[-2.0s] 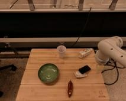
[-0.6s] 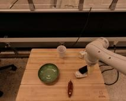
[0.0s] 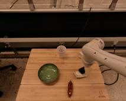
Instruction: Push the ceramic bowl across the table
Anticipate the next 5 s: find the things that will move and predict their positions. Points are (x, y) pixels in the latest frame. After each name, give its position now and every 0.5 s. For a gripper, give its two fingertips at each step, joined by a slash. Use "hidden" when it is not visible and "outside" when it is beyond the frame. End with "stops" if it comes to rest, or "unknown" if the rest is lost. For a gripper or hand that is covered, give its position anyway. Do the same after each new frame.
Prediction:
robot's right gripper: (87, 75)/(82, 60) (85, 75)/(80, 60) (83, 75)/(78, 61) (81, 75)/(76, 61) (79, 75)/(74, 61) (77, 76)/(72, 62) (76, 76)/(70, 62) (75, 76)/(69, 62) (74, 76)/(68, 63) (73, 76)/(67, 63) (72, 76)/(67, 64)

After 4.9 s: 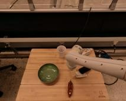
robot's right gripper: (72, 76)/(67, 64) (72, 77)/(66, 64) (71, 77)/(65, 64) (70, 77)/(65, 65) (69, 76)/(65, 67) (67, 74)/(65, 69) (65, 72)/(65, 71) (65, 72)/(64, 72) (64, 72)/(63, 72) (63, 73)/(62, 72) (62, 73)/(62, 72)

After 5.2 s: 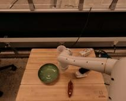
green ceramic bowl: (48, 73) (48, 73) (48, 73) (47, 74) (46, 74) (46, 74) (45, 74) (44, 75) (43, 75) (42, 75) (41, 76)
robot's right gripper: (62, 73)/(61, 72) (61, 73)/(60, 72) (60, 72)/(60, 72) (59, 72)/(59, 72) (59, 72)/(58, 72) (58, 72)/(57, 72) (57, 72)/(57, 71) (56, 72)/(56, 71) (55, 72)/(55, 72) (54, 72)/(54, 72) (53, 72)/(53, 72)

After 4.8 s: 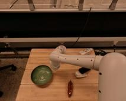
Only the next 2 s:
green ceramic bowl: (42, 75) (40, 76) (39, 77) (37, 77) (35, 77)
robot's right gripper: (54, 72)/(53, 72) (52, 72)/(52, 72) (51, 72)/(50, 72) (49, 73)/(48, 72) (46, 73)/(46, 73)

